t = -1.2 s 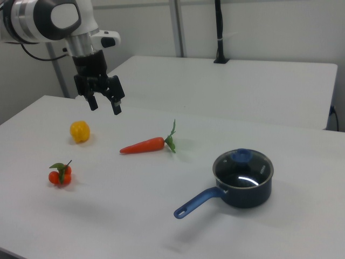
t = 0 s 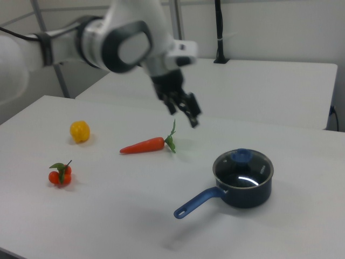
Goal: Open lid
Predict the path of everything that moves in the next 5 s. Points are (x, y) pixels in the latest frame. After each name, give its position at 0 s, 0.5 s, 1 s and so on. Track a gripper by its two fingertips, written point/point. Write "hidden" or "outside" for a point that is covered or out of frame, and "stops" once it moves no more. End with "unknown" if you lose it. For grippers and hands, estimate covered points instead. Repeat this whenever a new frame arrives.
glass lid with blue knob: (243, 168) (243, 168) (243, 168) (243, 168) (243, 168) (244, 168) (214, 166) (183, 164) (152, 161) (146, 165) (142, 169)
gripper: (195, 125)/(176, 114) (235, 147)/(215, 132) (248, 160)/(228, 146) (253, 166)/(232, 151) (253, 164)/(236, 152) (251, 163)/(238, 153) (249, 154)/(236, 145) (200, 141)/(188, 134) (159, 154)/(146, 149) (147, 159)/(134, 155) (148, 161)/(135, 157)

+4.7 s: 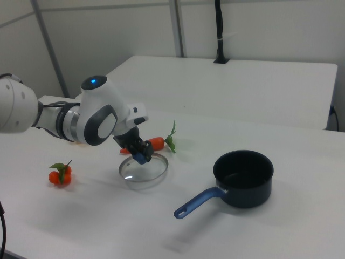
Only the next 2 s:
gripper: (150, 160)/(137, 156) (147, 161)/(134, 157) (148, 157)/(129, 151) (131, 128)/(110, 123) (112, 118)/(90, 115)

